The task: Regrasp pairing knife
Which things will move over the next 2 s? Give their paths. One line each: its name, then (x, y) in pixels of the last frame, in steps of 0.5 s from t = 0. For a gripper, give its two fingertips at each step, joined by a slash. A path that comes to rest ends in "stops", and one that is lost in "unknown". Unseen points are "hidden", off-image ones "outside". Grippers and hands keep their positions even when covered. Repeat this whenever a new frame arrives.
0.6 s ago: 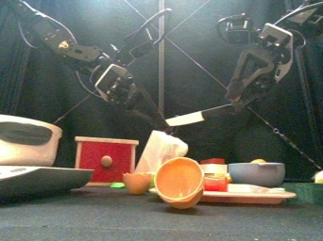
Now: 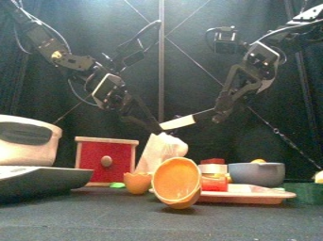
paring knife with black handle: (191, 119) (187, 123) (186, 137) (187, 139) (188, 140)
orange toy eggshell: (177, 183) (185, 183) (181, 183) stops
left gripper: (162, 130)/(159, 132) (159, 134)/(155, 136) (158, 146)/(155, 149) (160, 147)/(156, 150) (160, 148)/(157, 151)
right gripper: (216, 111)/(215, 121) (206, 131)/(208, 133) (206, 132)/(208, 134) (207, 140)/(206, 138) (207, 142)/(206, 139)

